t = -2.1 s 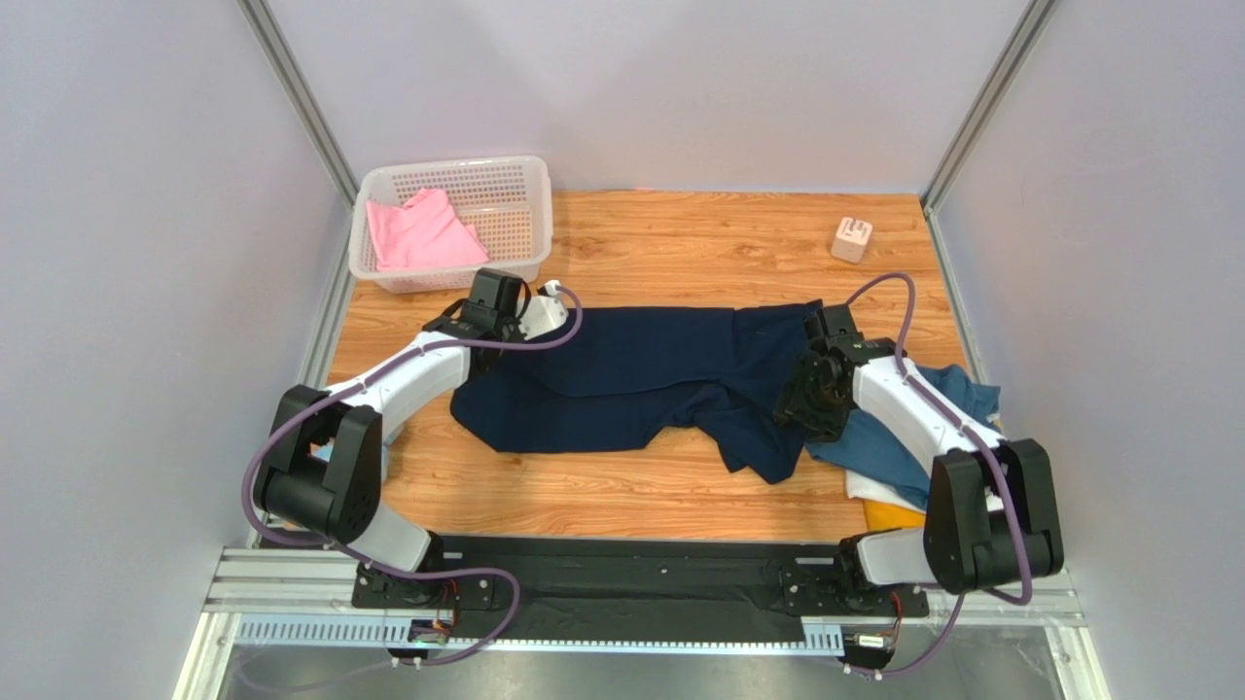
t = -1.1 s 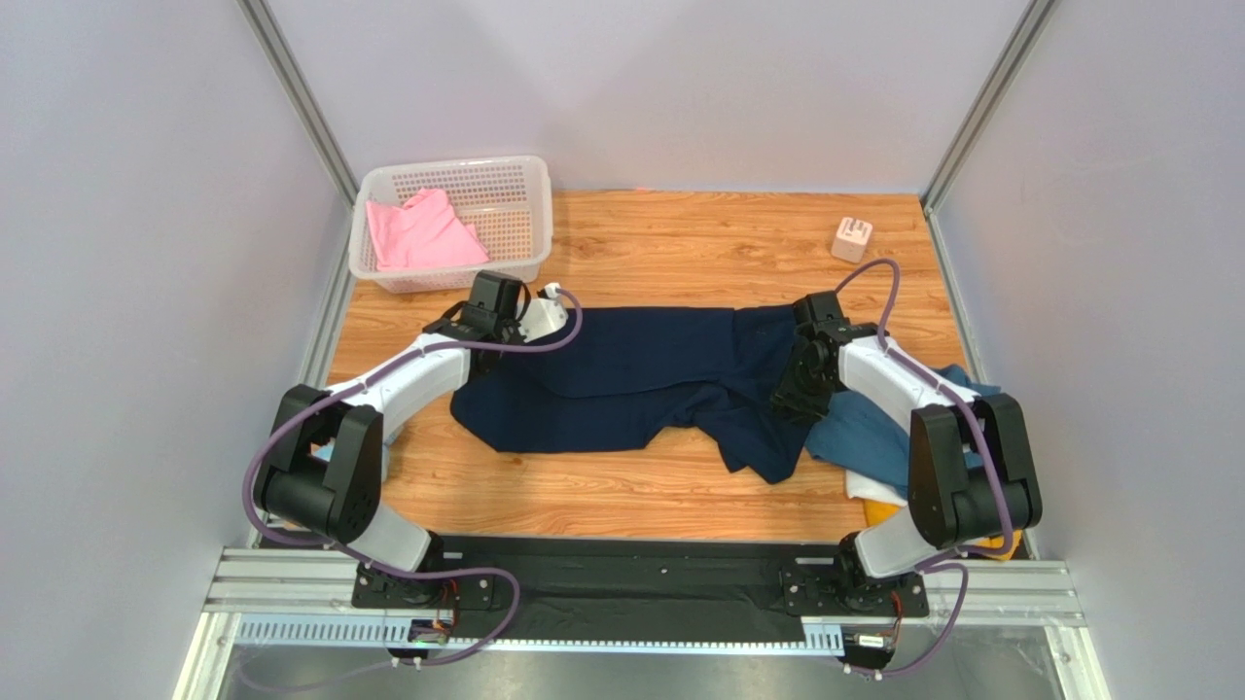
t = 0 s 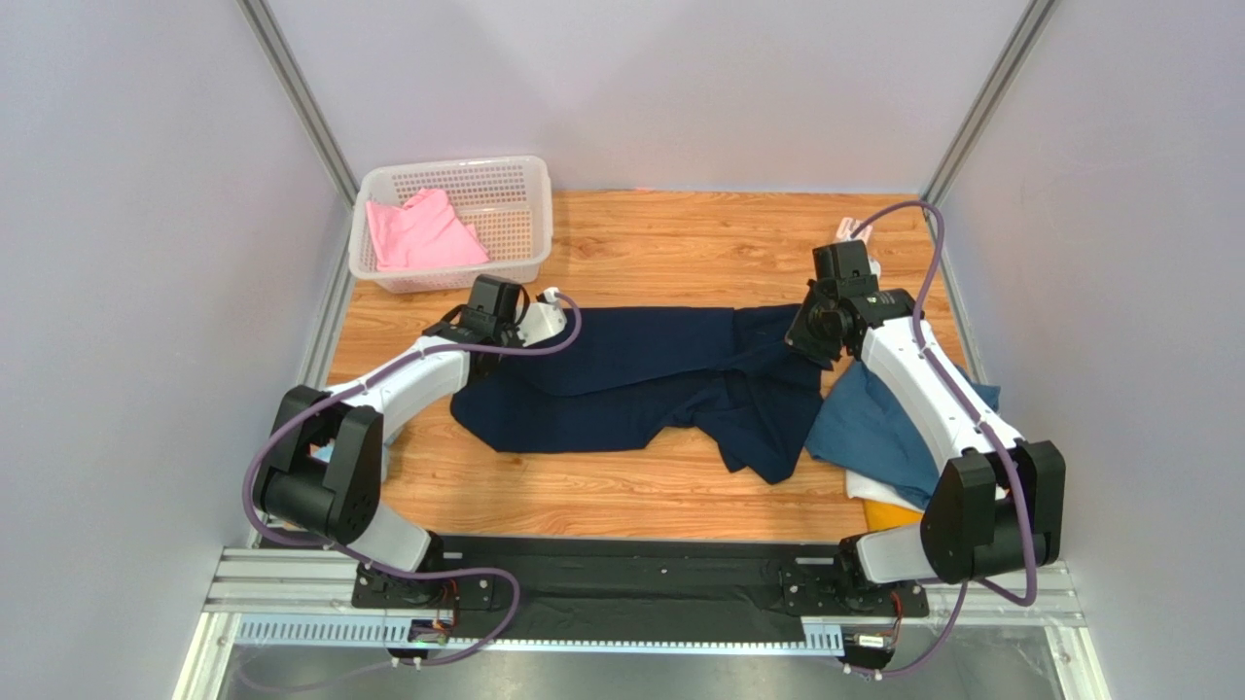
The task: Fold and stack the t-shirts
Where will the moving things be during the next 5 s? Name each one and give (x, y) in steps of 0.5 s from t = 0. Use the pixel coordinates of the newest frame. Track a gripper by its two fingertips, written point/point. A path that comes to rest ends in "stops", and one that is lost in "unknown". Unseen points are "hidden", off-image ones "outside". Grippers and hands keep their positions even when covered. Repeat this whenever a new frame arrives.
navy t-shirt: (644, 377) (645, 375) (647, 357) (647, 357) (638, 417) (630, 426) (604, 375) (609, 396) stops
robot's left gripper: (474, 336)/(474, 336) (456, 294)/(456, 294) (417, 241)/(417, 241) (232, 230)/(232, 230) (324, 269)/(324, 269) (412, 275)/(412, 275) (397, 254)/(397, 254) (391, 278)/(391, 278) (397, 293)/(397, 293) (388, 326)/(398, 340) (389, 302)/(414, 333)
robot's right gripper: (795, 346)/(795, 346) (795, 319)/(795, 319) (830, 273)/(830, 273) (1038, 306)/(1038, 306) (947, 225)/(947, 225) (788, 240)/(788, 240) (772, 239)/(772, 239) (735, 312)/(735, 312) (718, 382)/(747, 388) (750, 286)/(770, 293) (758, 292)/(775, 300)

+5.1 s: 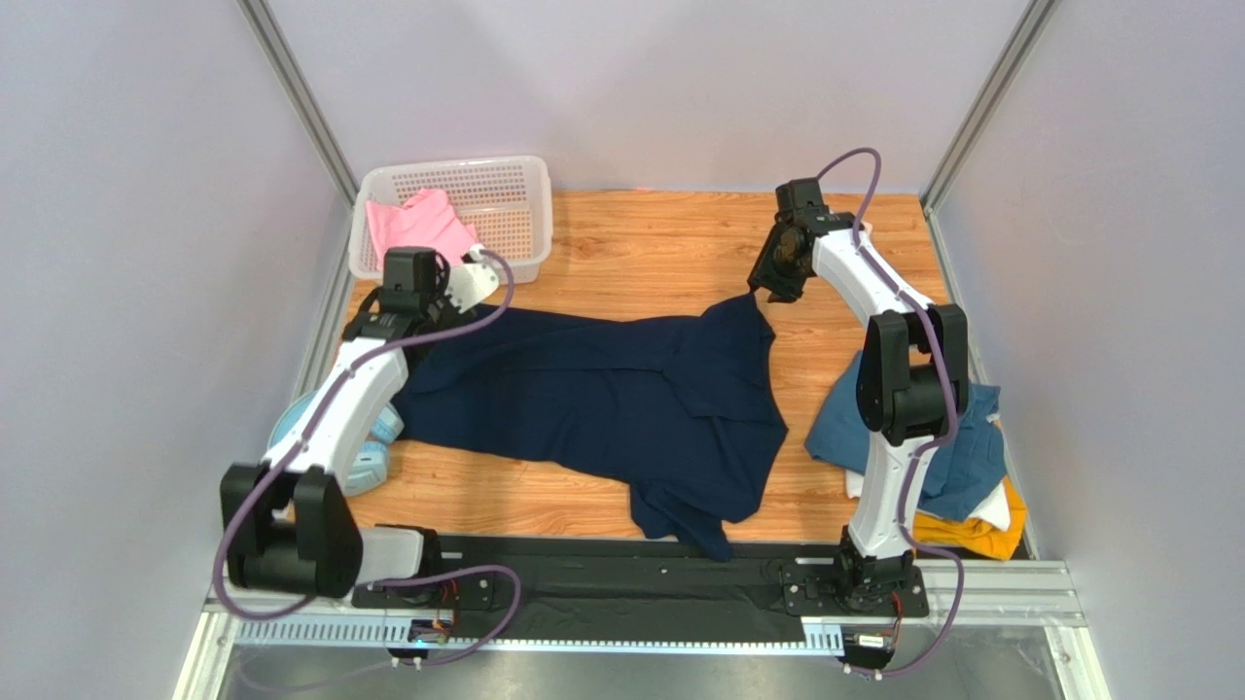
robot's left gripper: (399, 296)/(423, 325) (438, 310)/(455, 334) (444, 296)/(461, 318) (446, 310)/(462, 330) (446, 312)/(462, 330) (446, 312)/(462, 330) (445, 313)/(461, 331) (445, 316)/(461, 334) stops
robot's right gripper: (756, 290)/(772, 298) (746, 323)/(758, 331) (745, 294)/(764, 305) (746, 301)/(765, 312) (754, 316)/(754, 316) (789, 326)/(789, 326) (791, 344)/(821, 356) (725, 391)/(755, 396) (680, 411)/(709, 396) (696, 410)/(717, 396) (710, 396)/(712, 395)

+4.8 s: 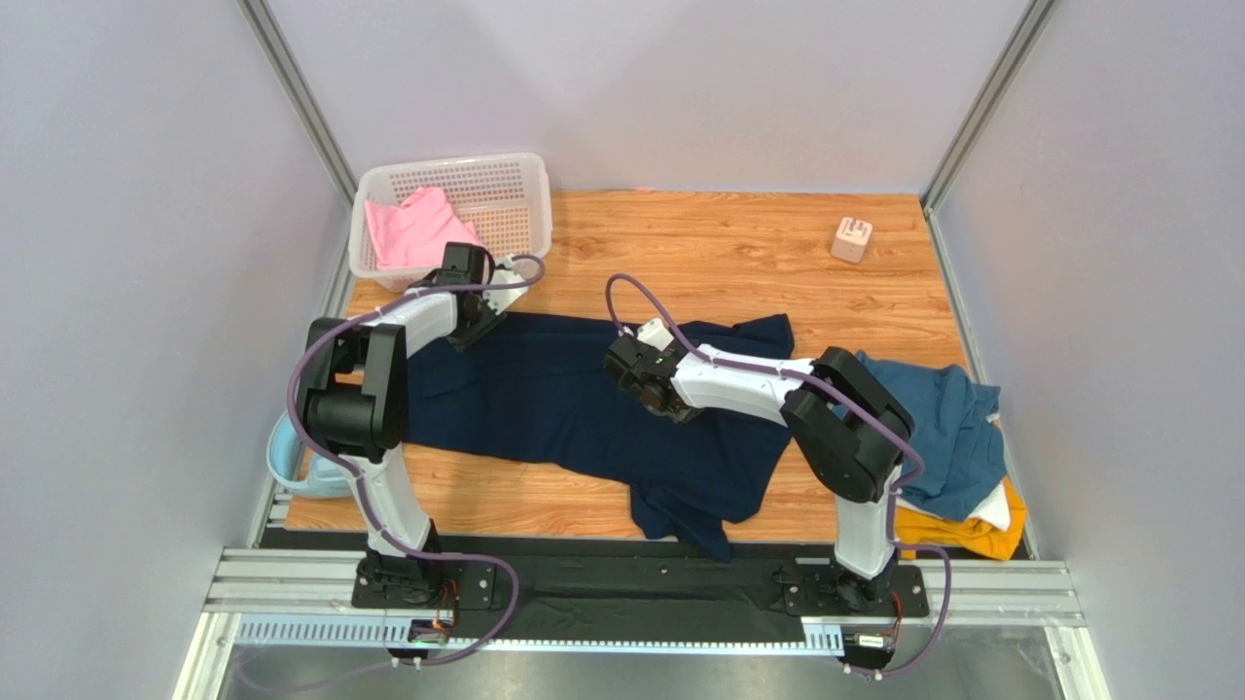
navy t-shirt: (615, 408) (615, 408) (615, 408) (615, 408) (616, 408) (622, 404) (633, 384) stops
robot's left gripper: (445, 323)/(460, 341) (444, 326)/(460, 345) (443, 321)/(459, 340) (443, 320)/(458, 338) (444, 316)/(460, 334) (450, 325)/(464, 343) (448, 325)/(463, 343) (470, 273)/(489, 293) (570, 261)/(584, 280) (619, 290)/(631, 307) (595, 342)/(605, 355)
robot's right gripper: (704, 403)/(713, 397) (708, 392)/(710, 390) (686, 425)/(694, 420) (720, 364)/(757, 361) (702, 356)/(734, 363) (723, 340)/(751, 353) (739, 286)/(764, 301) (697, 307)/(733, 305) (689, 379)/(719, 363) (699, 373)/(727, 358) (727, 339)/(760, 337)

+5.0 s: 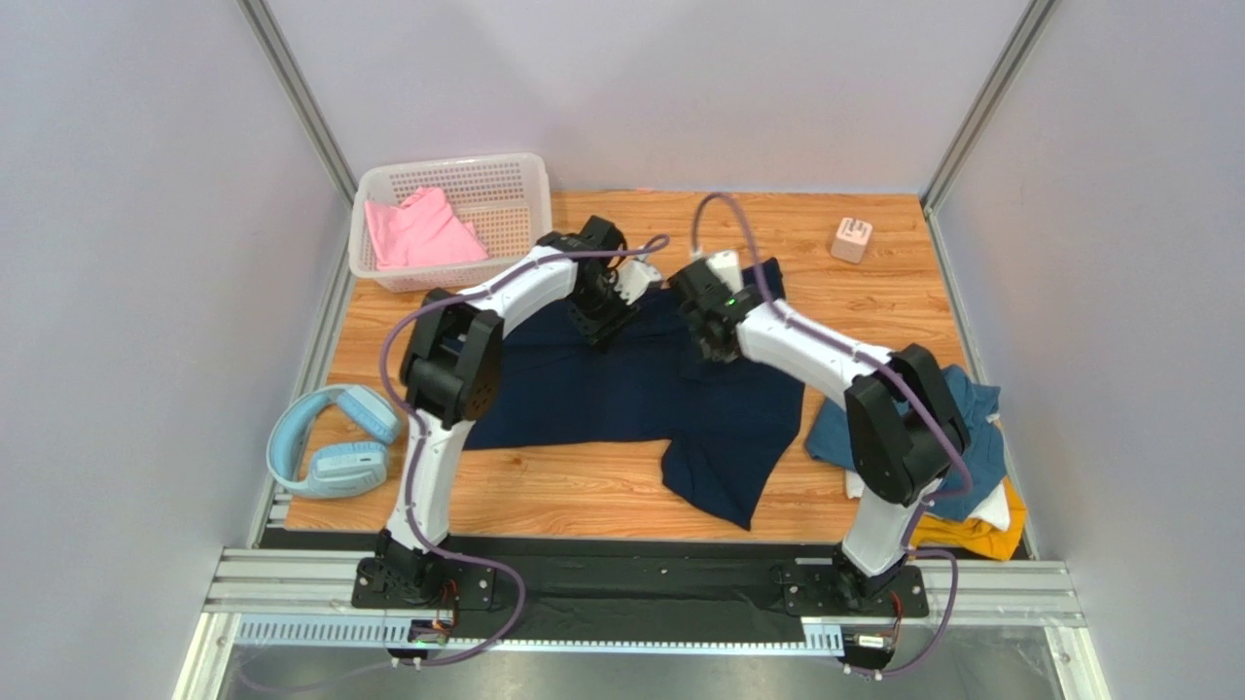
robot's left gripper: (599, 339)/(609, 352) (638, 337)/(647, 354) (674, 363)/(684, 388) (680, 367)/(688, 392) (683, 370)/(683, 370) (693, 361)/(693, 361) (697, 384)/(698, 389) (619, 362)/(629, 383) (532, 382)/(545, 399) (493, 357)/(507, 371) (463, 358)/(479, 369)
robot's right gripper: (720, 348)/(753, 344) (722, 286)/(745, 299) (721, 291)/(743, 305) (720, 292)/(741, 306) (720, 292)/(740, 306) (720, 293)/(739, 306) (716, 297)/(734, 310) (729, 295)/(748, 307) (750, 290)/(768, 303) stops

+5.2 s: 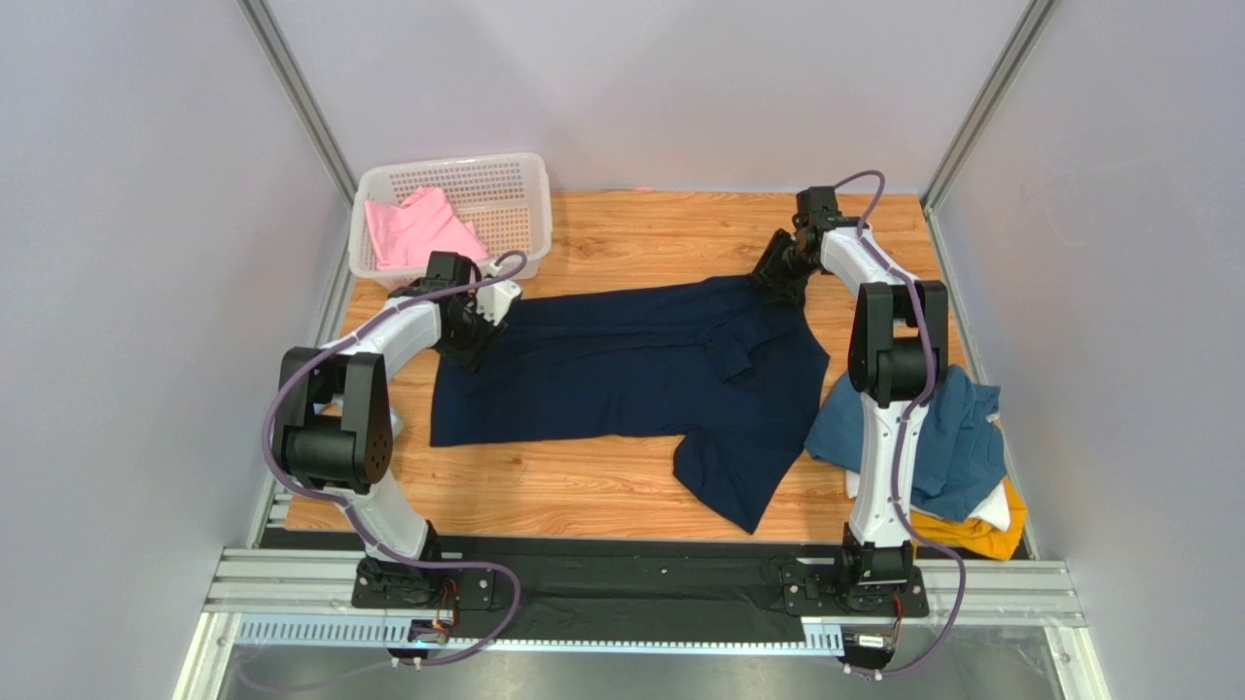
robot's left gripper: (463, 358)/(479, 369) (445, 321)/(462, 329) (462, 338)/(464, 339) (461, 336)/(461, 336) (454, 333)/(462, 336) (453, 337)/(461, 339) (457, 337)/(457, 337) (455, 310)/(455, 310) (445, 376)/(458, 381) (460, 389)/(474, 394) (467, 384)/(469, 385)

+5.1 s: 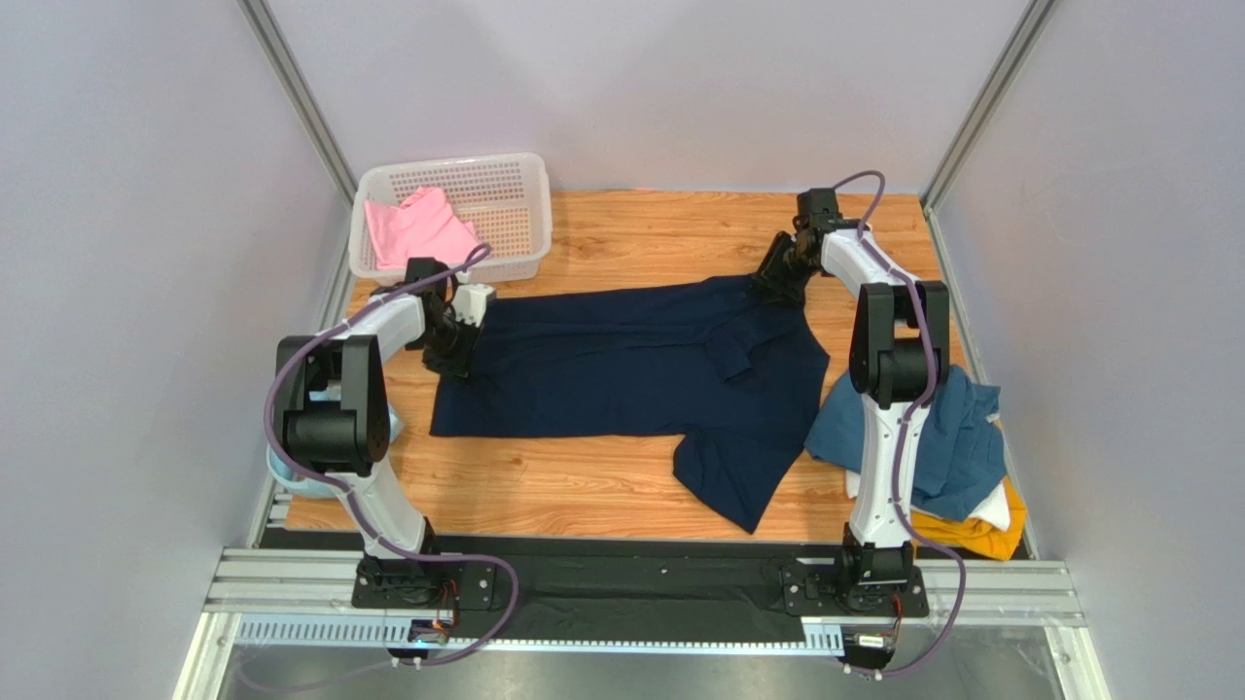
robot's left gripper: (468, 382)/(468, 382) (466, 363)/(466, 363) (447, 284)/(447, 284) (441, 303)/(441, 303) (441, 358)/(441, 358) (424, 307)/(466, 329) (520, 276)/(555, 301) (516, 292)/(550, 315) (502, 305)/(536, 330) (494, 321)/(528, 345) (487, 329)/(522, 353)
robot's right gripper: (750, 293)/(765, 304) (750, 293)/(765, 304) (750, 294)/(765, 304) (747, 294)/(761, 304) (747, 294)/(762, 304) (745, 294)/(768, 308) (756, 273)/(791, 292) (714, 376)/(748, 390) (719, 382)/(753, 395) (717, 399)/(750, 412) (684, 436)/(717, 443)

